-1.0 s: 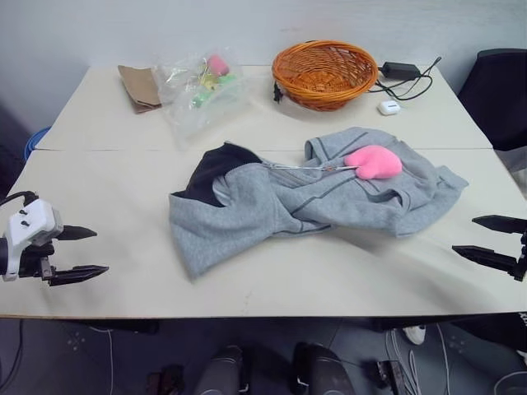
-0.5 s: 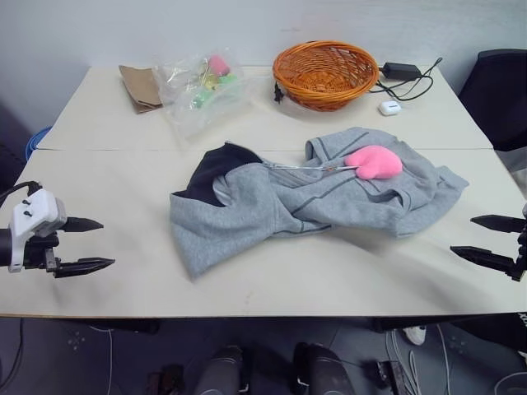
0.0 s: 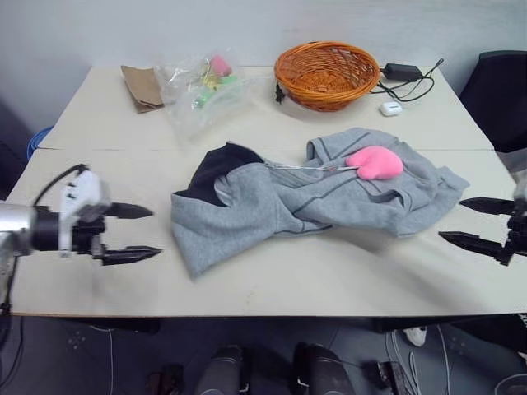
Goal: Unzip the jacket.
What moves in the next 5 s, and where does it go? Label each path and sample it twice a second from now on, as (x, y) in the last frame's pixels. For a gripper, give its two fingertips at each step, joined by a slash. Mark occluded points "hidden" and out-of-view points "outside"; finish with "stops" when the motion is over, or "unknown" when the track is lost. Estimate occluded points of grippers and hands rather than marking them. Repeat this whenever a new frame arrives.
gray hooded jacket: (309, 195) (309, 195) (313, 196) (309, 197) (288, 232) (278, 245) (272, 256) stops
pink plush zipper charm: (375, 162) (375, 162) (379, 163) (371, 174) (349, 246) (345, 252) (341, 256) (340, 255) (338, 253) (338, 248) (339, 244)
left gripper: (154, 213)/(163, 250) (245, 225)/(246, 266) (252, 224)/(253, 249) (221, 231)/(221, 236) (163, 236)/(161, 242) (153, 272)/(149, 283) (149, 286)/(143, 311) (199, 194)/(197, 227) (219, 179)/(221, 208) (211, 181)/(212, 187) (213, 166)/(214, 174)
right gripper: (459, 202)/(438, 233) (427, 201)/(417, 241) (398, 201)/(397, 235) (390, 230)/(390, 240) (354, 300)/(343, 318) (354, 304)/(349, 329) (360, 287)/(361, 327) (364, 188)/(354, 222) (348, 180)/(334, 207) (353, 183)/(346, 189) (355, 173)/(348, 184)

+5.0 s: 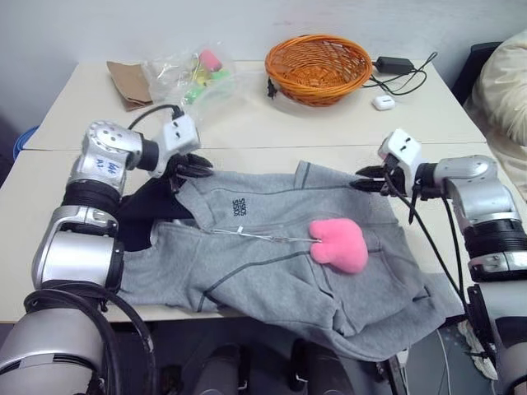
pink plush zipper charm: (339, 244) (339, 245) (340, 248) (338, 247) (337, 249) (356, 237) (413, 214) (483, 187) hidden hidden hidden
left gripper: (213, 166)/(214, 174) (220, 167)/(215, 203) (229, 206)/(223, 240) (236, 214)/(232, 245) (237, 222)/(237, 248) (240, 237)/(242, 245) (243, 240)/(245, 246) (231, 240)/(235, 245) (221, 237)/(225, 244) (204, 219)/(212, 235) (187, 201)/(198, 226)
right gripper: (355, 173)/(348, 184) (369, 212)/(369, 237) (339, 240)/(337, 262) (340, 243)/(336, 257) (339, 245)/(334, 256) (363, 231)/(358, 242) (395, 216)/(391, 226) outside outside outside outside

